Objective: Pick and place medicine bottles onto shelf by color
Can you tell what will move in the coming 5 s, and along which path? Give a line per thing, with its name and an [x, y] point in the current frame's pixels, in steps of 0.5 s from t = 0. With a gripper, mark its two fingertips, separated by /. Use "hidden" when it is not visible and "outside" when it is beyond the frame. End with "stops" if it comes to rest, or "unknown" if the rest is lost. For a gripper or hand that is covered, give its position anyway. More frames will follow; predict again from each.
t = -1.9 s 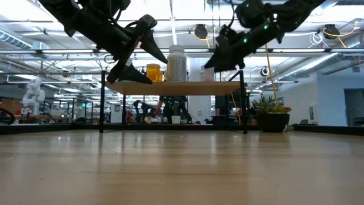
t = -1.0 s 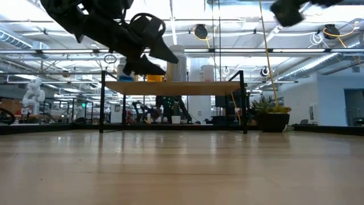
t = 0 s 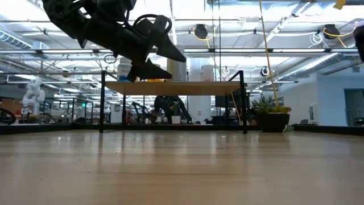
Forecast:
green-capped medicine bottle: hidden hidden hidden [221, 38] [222, 62] [224, 69] stops
robot's left gripper: [172, 75]/[185, 60] [174, 74]/[186, 56] [173, 74]/[185, 57] [170, 75]/[183, 61] [166, 84]/[179, 69] [167, 84]/[181, 67] [174, 75]/[185, 52] outside [131, 29]/[131, 29] [104, 54]/[103, 54] [81, 51]/[80, 50]
robot's right gripper: outside outside [267, 32]/[255, 37] [217, 28]/[218, 30] [217, 51]/[219, 53] [221, 61]/[223, 64] [224, 44]/[228, 49] outside/[239, 4] outside [260, 20]/[260, 20] [277, 20]/[277, 20]

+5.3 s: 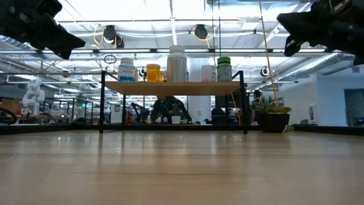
robot's left gripper: [84, 45]/[84, 44] [74, 21]/[74, 21] [77, 20]/[77, 20] [81, 32]/[81, 32] stops
robot's right gripper: [277, 23]/[277, 23] [272, 36]/[272, 36] [272, 37]/[272, 37] [283, 23]/[283, 23] [281, 40]/[281, 40] [275, 63]/[275, 63] stops

